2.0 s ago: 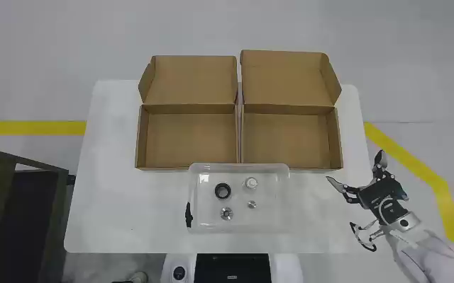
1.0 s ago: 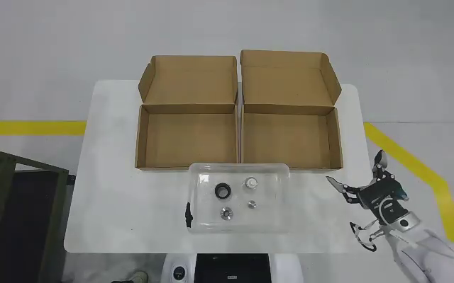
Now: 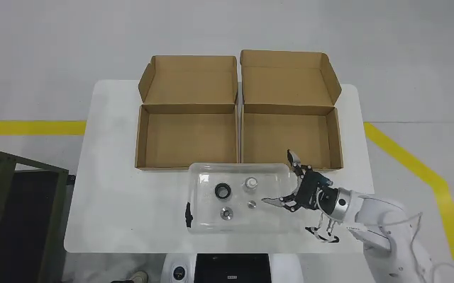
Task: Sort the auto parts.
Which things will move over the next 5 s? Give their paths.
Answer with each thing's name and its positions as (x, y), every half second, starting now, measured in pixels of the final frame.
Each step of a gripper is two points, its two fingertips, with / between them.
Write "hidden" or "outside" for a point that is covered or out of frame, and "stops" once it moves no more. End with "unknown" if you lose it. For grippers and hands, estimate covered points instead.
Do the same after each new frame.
small white bottle: (250, 184) (250, 184) (250, 184) (250, 184) (250, 184) (251, 183) (258, 177) (275, 157) (282, 147) (274, 142) (264, 134)
robot's right gripper: (262, 204)/(283, 154) (243, 218)/(256, 166) (243, 212)/(258, 166) (242, 207)/(253, 172) (238, 203)/(248, 172) (240, 190)/(245, 177) (246, 180)/(252, 167) (272, 153)/(279, 145) (282, 140)/(290, 134) (263, 142)/(272, 134) (255, 132)/(264, 125)

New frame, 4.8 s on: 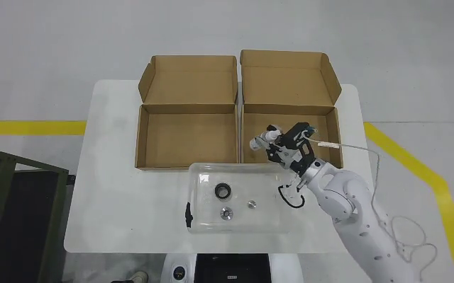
small white bottle: (265, 139) (263, 127) stops
robot's right gripper: (256, 138)/(265, 130) (255, 125)/(265, 118) (252, 127)/(265, 117) (247, 136)/(278, 109) (256, 160)/(287, 124) (258, 216)/(274, 160) (253, 230)/(264, 175) (249, 233)/(257, 181) (248, 229)/(255, 181) (248, 219)/(252, 186) (248, 217)/(250, 192)

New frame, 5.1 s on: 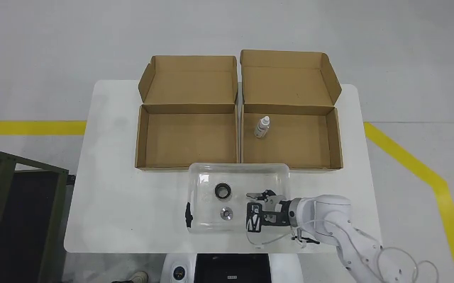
small silver metal part: hidden hidden hidden hidden (270, 151) (279, 144) (279, 144) (266, 145) (272, 142) (276, 137) (273, 137)
robot's right gripper: (249, 216)/(250, 194) (248, 211)/(249, 198) (246, 204)/(247, 196) (242, 189)/(244, 181) (266, 154)/(270, 148) (275, 146)/(279, 141) (275, 146)/(279, 141) (262, 147)/(266, 142) (267, 144)/(271, 139) (272, 138)/(276, 134) (266, 141)/(275, 131)

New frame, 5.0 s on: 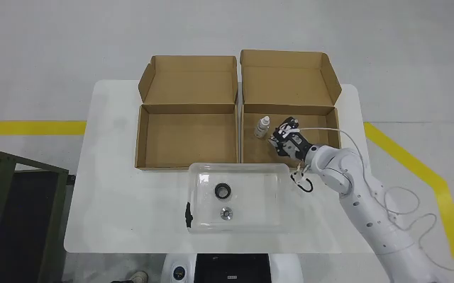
black cylindrical sleeve: (223, 191) (223, 191) (223, 191) (223, 191) (223, 191) (223, 191) (223, 191) (223, 191) (219, 189) (215, 186) (217, 176)
robot's right gripper: (266, 141)/(275, 131) (265, 140)/(287, 120) (259, 152)/(287, 115) (227, 198)/(244, 143) (216, 223)/(224, 167) (214, 217)/(220, 177) (217, 213)/(224, 179) (215, 212)/(222, 177) (213, 203)/(219, 176) (209, 198)/(214, 178) (208, 190)/(215, 169)

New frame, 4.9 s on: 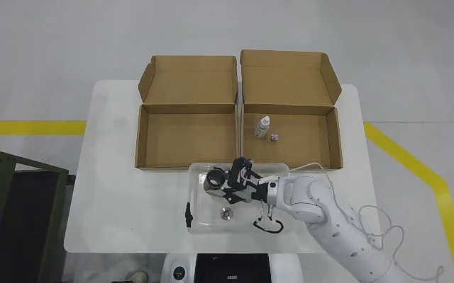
black cylindrical sleeve: (215, 180) (226, 161) (232, 154) (231, 151) (229, 148) (221, 138) (216, 130) (216, 125) (217, 122) (215, 125) (216, 127)
robot's right gripper: (207, 192)/(214, 172) (219, 167)/(226, 153) (226, 157)/(233, 146) (226, 157)/(233, 146) (222, 155)/(231, 145) (211, 142)/(222, 130) (204, 136)/(215, 124) (206, 131)/(218, 118) (208, 128)/(220, 115) (206, 132)/(218, 117) (199, 138)/(223, 108)

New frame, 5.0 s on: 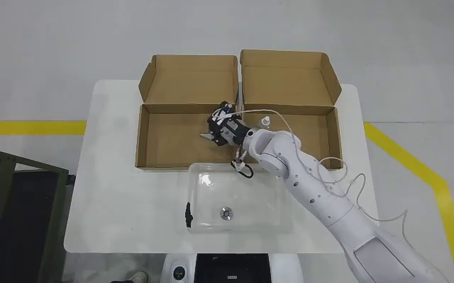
round silver metal flange: (226, 214) (226, 214) (226, 214) (226, 214) (226, 214) (226, 214) hidden hidden hidden (225, 193) (220, 174)
robot's right gripper: (199, 138)/(223, 108) (198, 149)/(221, 113) (205, 190)/(220, 143) (210, 223)/(218, 172) (218, 233)/(222, 189) (220, 229)/(223, 194) (223, 229)/(226, 198) (220, 226)/(222, 199) (223, 217)/(224, 201) (219, 202)/(223, 188) (211, 179)/(218, 165)

